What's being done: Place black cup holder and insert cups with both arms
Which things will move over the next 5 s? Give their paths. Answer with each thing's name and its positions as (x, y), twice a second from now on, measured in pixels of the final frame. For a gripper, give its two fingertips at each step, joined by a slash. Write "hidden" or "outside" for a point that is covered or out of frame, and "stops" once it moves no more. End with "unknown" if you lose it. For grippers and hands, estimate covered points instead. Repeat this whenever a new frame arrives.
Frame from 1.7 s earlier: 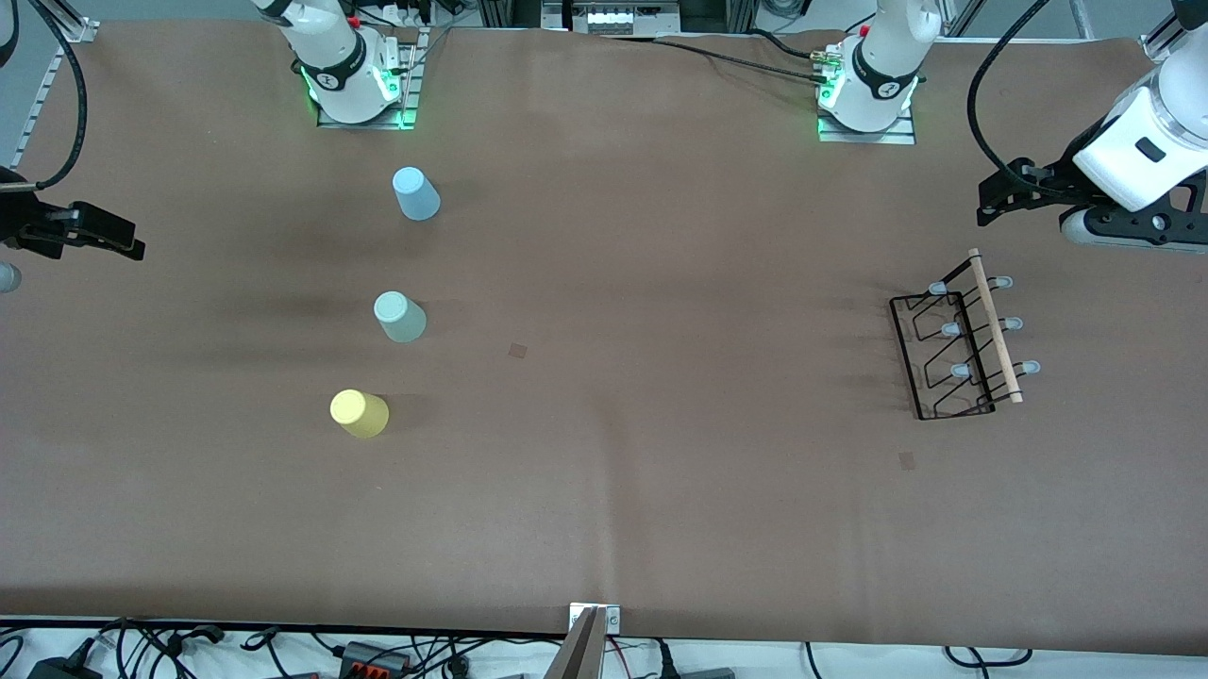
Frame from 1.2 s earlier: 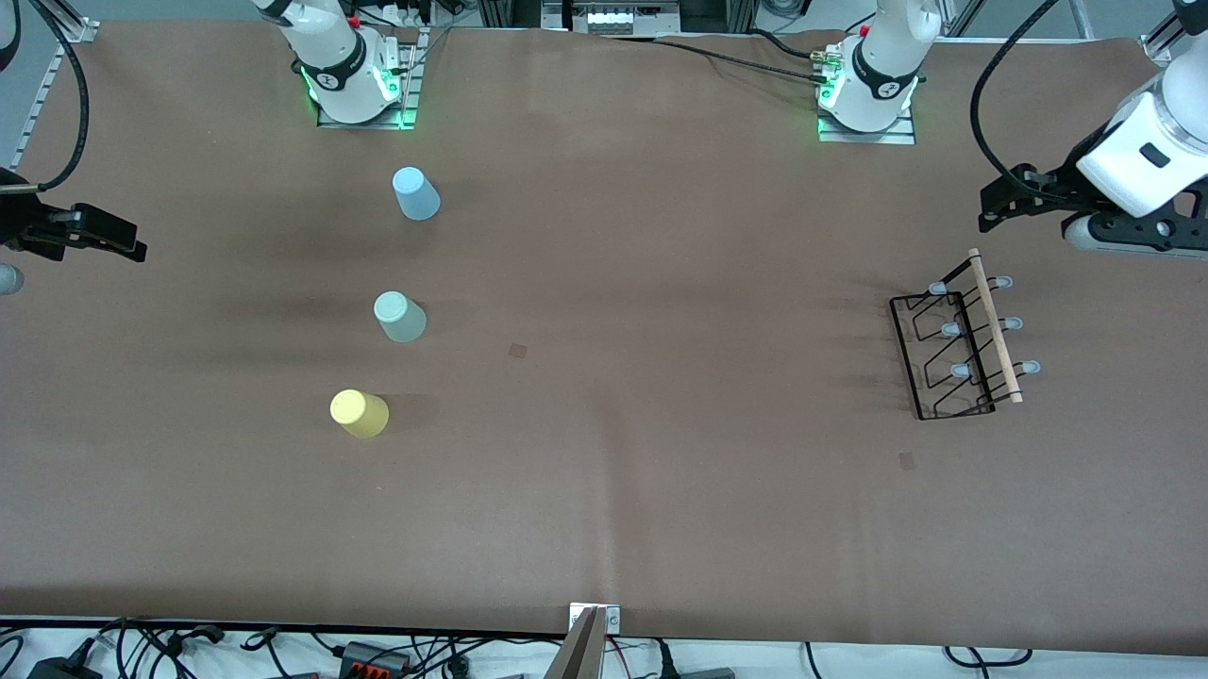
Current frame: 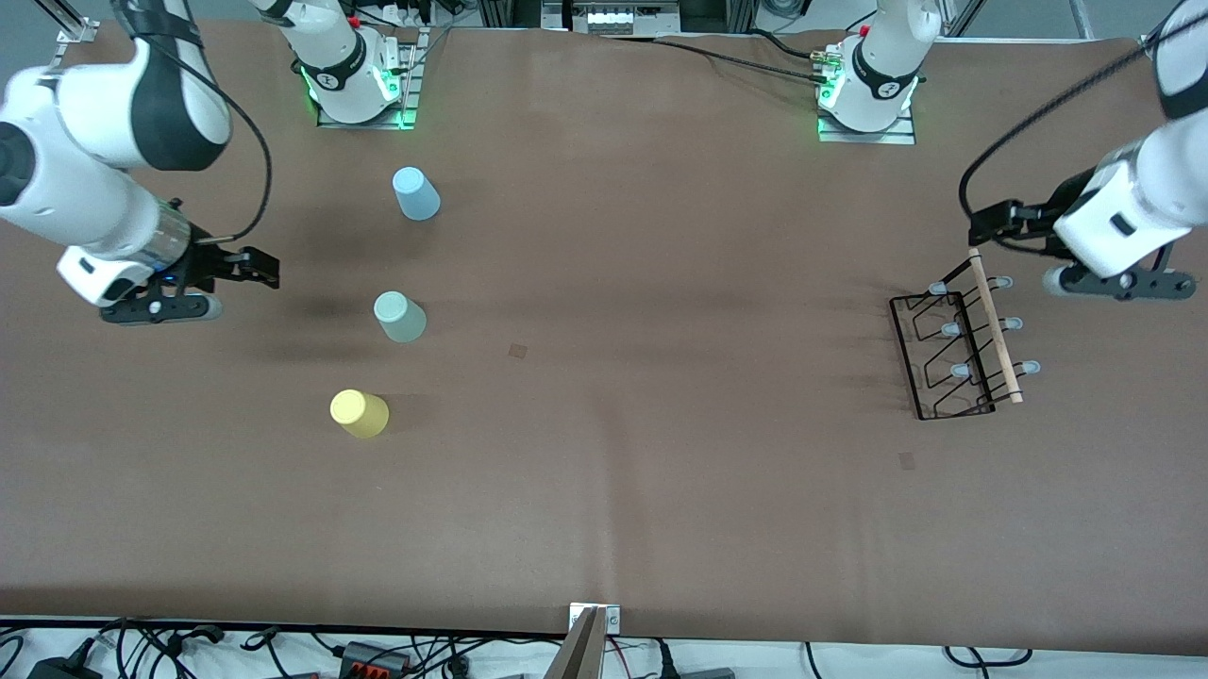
black wire cup holder with wooden handle: (959, 343) (959, 343) (959, 343) (959, 343) (959, 343) (959, 343) (967, 343) (894, 352) (790, 340) (706, 325) (653, 315)
robot's left gripper: (973, 239)/(1043, 244) (1003, 290)/(1070, 288) (990, 342)/(1052, 339) (984, 333)/(1027, 330) (972, 327)/(1004, 325) (980, 324)/(990, 324) (991, 318)/(1002, 318) (921, 323)/(932, 325) (800, 306)/(811, 306) (702, 290)/(712, 290) (640, 274)/(649, 274)
robot's right gripper: (214, 287)/(273, 283) (235, 281)/(292, 278) (259, 295)/(316, 293) (325, 321)/(378, 322) (351, 323)/(400, 324) (360, 320)/(409, 320) (370, 319)/(418, 319) (372, 317)/(419, 317) (374, 313)/(420, 314) (379, 313)/(413, 313) (360, 310)/(396, 311)

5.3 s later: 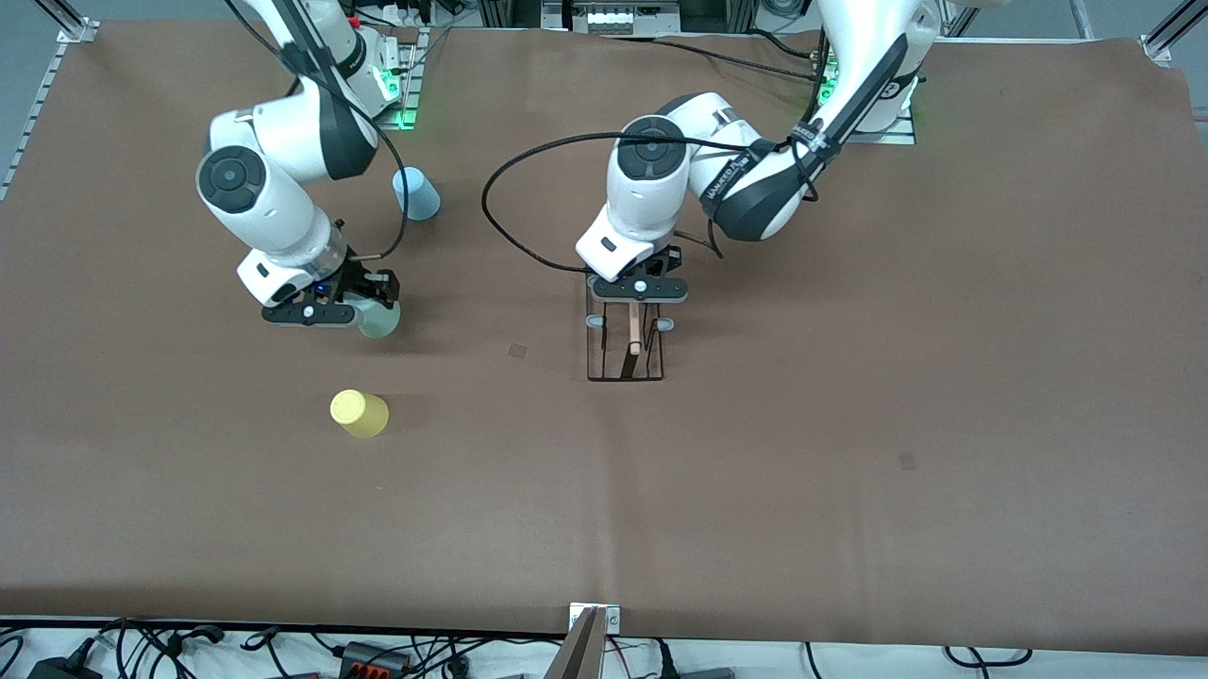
pale green cup: (374, 313) (359, 298) (401, 288) (481, 281) (560, 275) (591, 251) (587, 242) (596, 258) stops
robot's left gripper: (627, 277)/(636, 277) (613, 278)/(635, 279) (652, 290)/(710, 292) (784, 272)/(851, 282) (916, 249)/(983, 260) (958, 247)/(1022, 260) (951, 254)/(1023, 270) (958, 260)/(1032, 278) (965, 272)/(1040, 291) (970, 260)/(1045, 274) (983, 260)/(1058, 269)
robot's right gripper: (350, 304)/(388, 305) (325, 282)/(366, 283) (342, 275)/(384, 278) (454, 259)/(494, 268) (550, 260)/(587, 274) (577, 233)/(613, 248) (573, 225)/(608, 240) (549, 236)/(599, 255) (348, 308)/(407, 313) (298, 377)/(355, 373) (314, 407)/(368, 400)

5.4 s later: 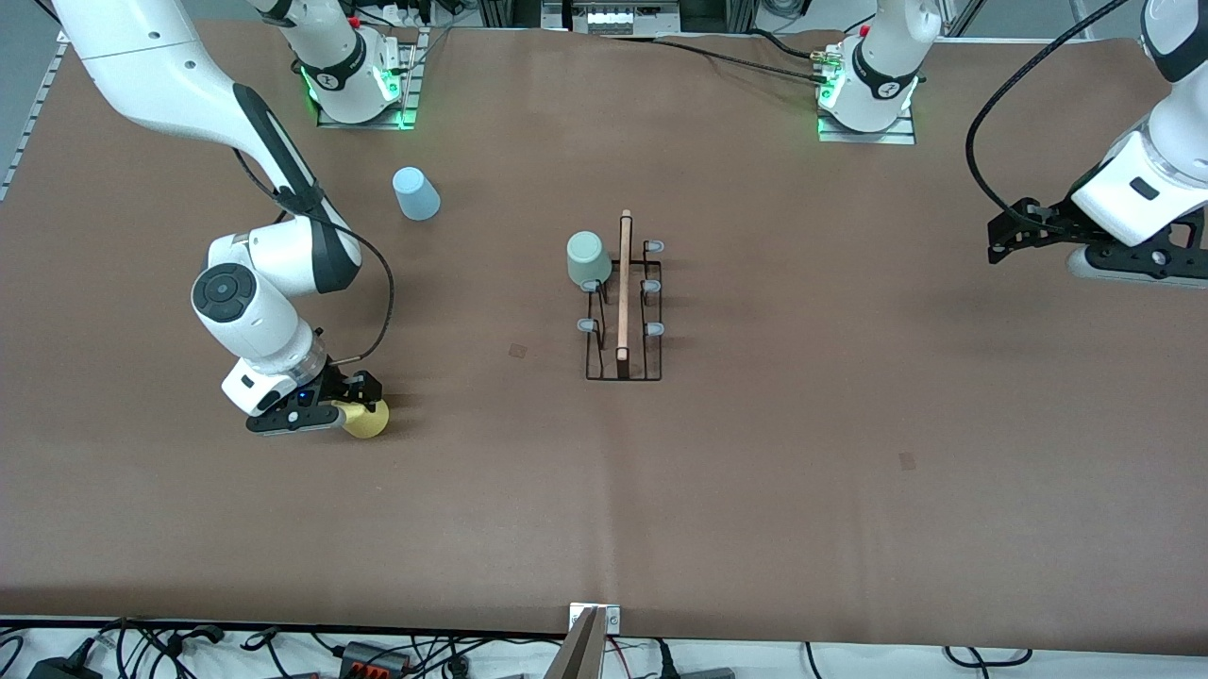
yellow cup: (359, 413) (357, 416) (369, 391) (447, 365) (526, 339) (586, 323) (595, 331) stops
robot's right gripper: (316, 414)/(369, 408) (329, 419)/(365, 414) (339, 386)/(379, 384) (487, 317)/(527, 325) (555, 302)/(593, 311) (561, 314)/(598, 322) (547, 323)/(594, 334) (491, 345)/(547, 360) (301, 316)/(369, 324) (53, 262)/(130, 270) (8, 208)/(85, 218)

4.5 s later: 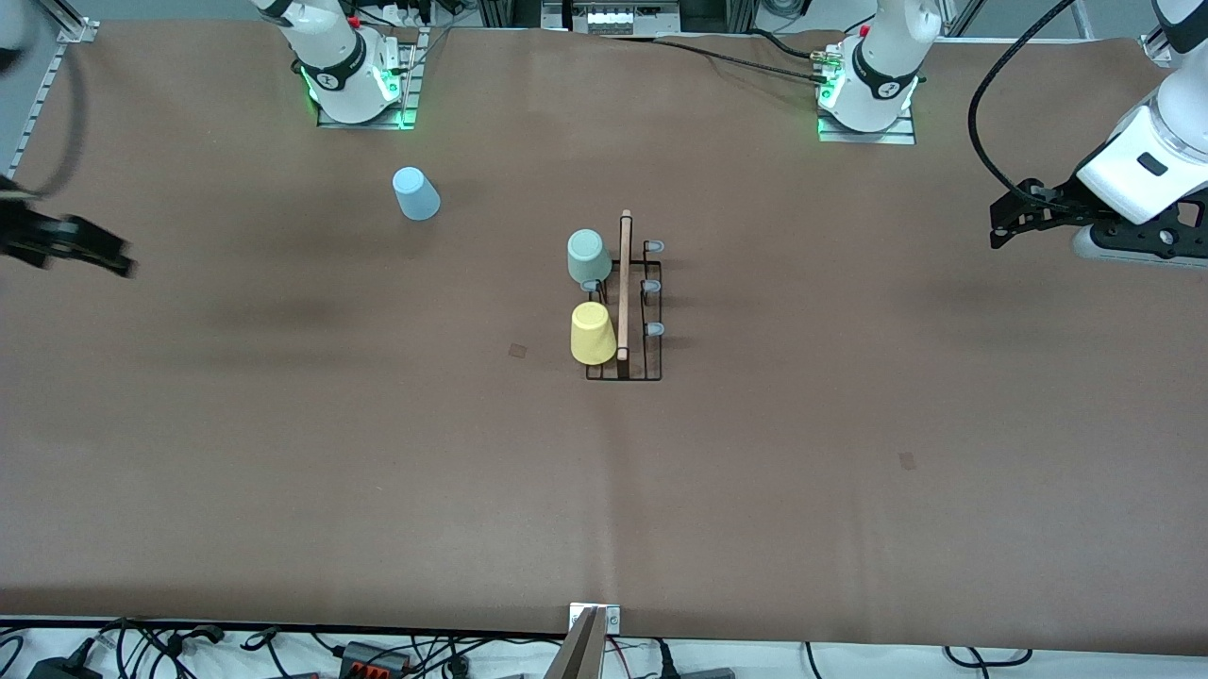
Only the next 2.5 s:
robot's right gripper: (45, 260)/(122, 269) (11, 209)/(88, 219) (35, 229)/(111, 235) (33, 234)/(110, 239) (43, 241)/(119, 245) (53, 243)/(127, 247)

